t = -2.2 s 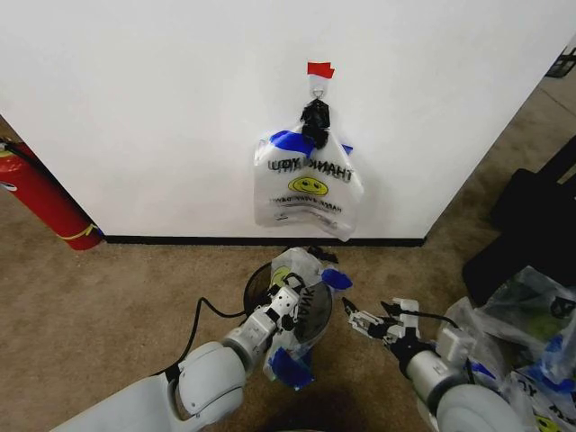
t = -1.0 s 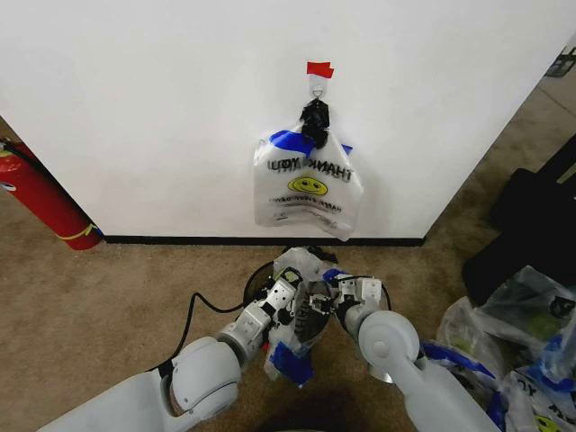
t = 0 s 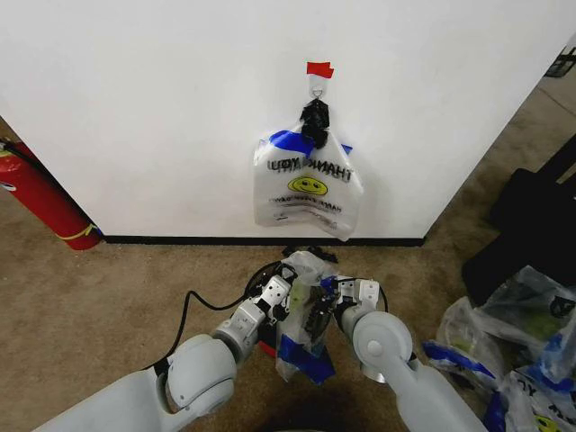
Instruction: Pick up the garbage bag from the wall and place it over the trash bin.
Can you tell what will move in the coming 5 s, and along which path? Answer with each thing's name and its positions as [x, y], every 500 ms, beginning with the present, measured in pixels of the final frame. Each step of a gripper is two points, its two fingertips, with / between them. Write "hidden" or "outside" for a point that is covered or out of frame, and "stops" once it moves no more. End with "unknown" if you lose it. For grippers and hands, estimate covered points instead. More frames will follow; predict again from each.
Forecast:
translucent smiley plastic bag with blue tape: [305, 315] [303, 307] [299, 299] [301, 290] [306, 281] [309, 274] [305, 277] [303, 275] [304, 272] [309, 272] [310, 276]
black mesh trash bin: [288, 308] [293, 312] [298, 314] [303, 307] [308, 297] [311, 290] [307, 292] [305, 290] [304, 286] [306, 279] [305, 280]
robot's left gripper: [293, 280]/[293, 280] [262, 260]/[263, 260] [239, 261]/[239, 261] [236, 263]/[238, 264] [235, 239]/[259, 248] [271, 298]/[309, 303] [282, 295]/[309, 297] [293, 301]/[299, 302] [293, 302]/[293, 302] [282, 335]/[282, 335] [263, 332]/[263, 332]
robot's right gripper: [325, 297]/[325, 297] [332, 297]/[332, 297] [336, 305]/[335, 305] [342, 299]/[342, 299] [354, 291]/[354, 291] [350, 292]/[350, 292] [345, 294]/[344, 294] [343, 292]/[343, 292] [341, 289]/[341, 289] [346, 281]/[346, 280] [347, 286]/[346, 286]

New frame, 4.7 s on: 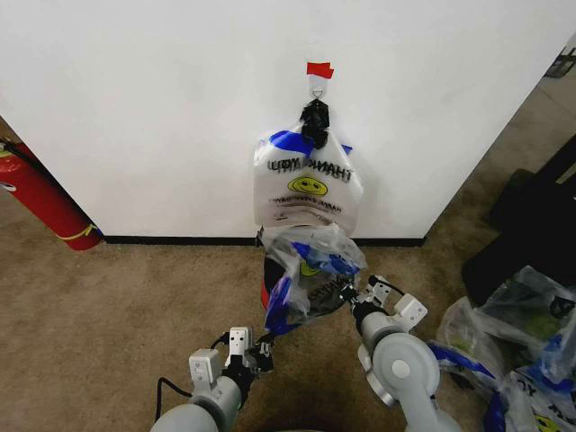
translucent smiley plastic bag with blue tape: [309, 273] [311, 279] [315, 280] [316, 278] [315, 281] [314, 282] [310, 282] [307, 283] [308, 285] [309, 287] [300, 289]
black mesh trash bin: [305, 277] [304, 282] [310, 281] [311, 279] [310, 282] [310, 283] [312, 283] [314, 284] [314, 286] [315, 287] [306, 290]
robot's left gripper: [274, 334]/[274, 334] [258, 331]/[259, 331] [245, 320]/[258, 320] [233, 285]/[267, 287] [260, 276]/[280, 271] [270, 271]/[273, 270] [259, 264]/[259, 264] [254, 267]/[254, 267] [233, 264]/[243, 263] [270, 257]/[303, 277] [264, 267]/[295, 290]
robot's right gripper: [345, 281]/[344, 281] [346, 289]/[346, 288] [352, 288]/[352, 288] [353, 285]/[353, 285] [350, 288]/[350, 287] [351, 290]/[351, 290] [352, 289]/[351, 289] [350, 289]/[350, 288] [352, 288]/[352, 288] [355, 288]/[355, 288] [344, 287]/[344, 287]

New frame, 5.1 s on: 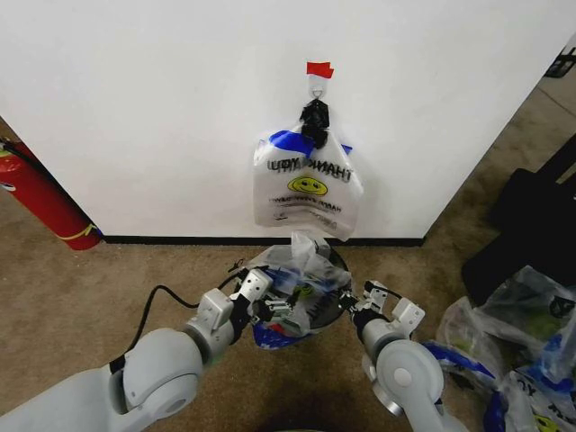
translucent smiley plastic bag with blue tape: [298, 290] [295, 291] [293, 290] [293, 290] [291, 296] [289, 299] [286, 297] [286, 295] [293, 288] [306, 281] [310, 278]
black mesh trash bin: [304, 291] [301, 293] [300, 293] [300, 293] [295, 301] [288, 307] [284, 307] [284, 304] [292, 296] [305, 288] [309, 285]
robot's left gripper: [269, 268]/[298, 290] [272, 279]/[293, 297] [274, 277]/[287, 287] [281, 281]/[282, 281] [295, 234]/[295, 234] [290, 215]/[290, 215] [276, 226]/[277, 226] [264, 241]/[264, 241] [243, 224]/[258, 234] [224, 219]/[256, 221] [253, 248]/[277, 252]
robot's right gripper: [342, 288]/[342, 288] [341, 290]/[341, 290] [339, 290]/[339, 290] [339, 291]/[339, 291] [334, 294]/[334, 294] [330, 301]/[329, 301] [324, 288]/[323, 288] [327, 283]/[327, 283] [330, 281]/[330, 281] [349, 282]/[348, 282] [353, 281]/[353, 281]

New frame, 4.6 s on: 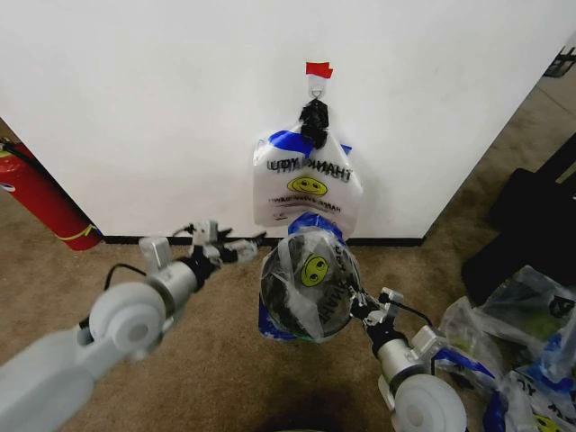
translucent smiley plastic bag with blue tape: [309, 279] [310, 278] [311, 277] [313, 276] [315, 276] [316, 276] [316, 276] [315, 274] [312, 267] [316, 260] [316, 258]
black mesh trash bin: [308, 286] [309, 285] [311, 284] [312, 284] [314, 283] [315, 283] [315, 283] [316, 281] [317, 278] [321, 273] [321, 270]
robot's left gripper: [233, 230]/[264, 233] [258, 251]/[279, 255] [265, 256]/[269, 257] [265, 254]/[265, 254] [262, 250]/[269, 251] [261, 264]/[282, 272] [269, 267]/[271, 268] [265, 263]/[265, 263] [247, 278]/[247, 278] [231, 263]/[240, 264] [252, 307]/[280, 298]
robot's right gripper: [350, 280]/[350, 280] [354, 281]/[353, 281] [354, 278]/[353, 278] [354, 278]/[354, 278] [357, 278]/[357, 278] [359, 278]/[358, 278] [358, 277]/[358, 277] [356, 279]/[356, 279] [359, 274]/[359, 274] stops

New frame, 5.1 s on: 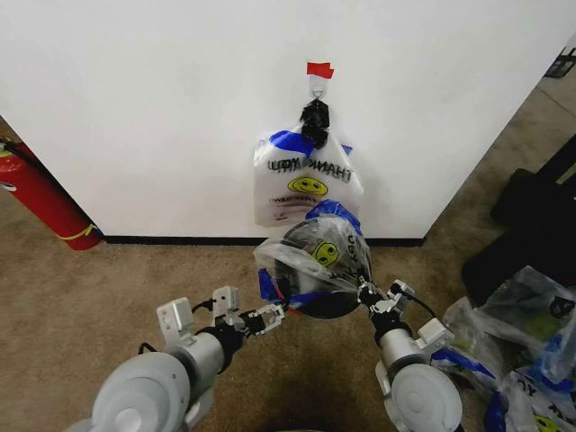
black mesh trash bin: [321, 270] [321, 270] [320, 269] [319, 267] [314, 262] [309, 261] [311, 263] [315, 266] [320, 268] stops
robot's left gripper: [256, 312]/[287, 300] [261, 301]/[285, 290] [275, 299]/[281, 296] [282, 324]/[282, 324] [291, 338]/[291, 338] [291, 324]/[292, 324] [291, 309]/[291, 309] [270, 323]/[284, 323] [242, 302]/[274, 304] [287, 266]/[299, 270] [311, 256]/[311, 256]

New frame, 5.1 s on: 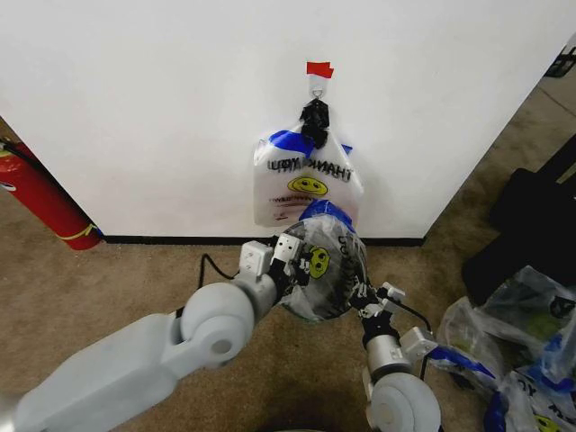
robot's left gripper: [312, 255]/[312, 255] [320, 247]/[321, 247] [331, 264]/[331, 264] [324, 279]/[324, 279] [318, 268]/[318, 268] [318, 261]/[319, 261] [313, 266]/[313, 266] [320, 272]/[320, 272] [317, 283]/[317, 283] [325, 270]/[325, 270] [325, 253]/[325, 253]

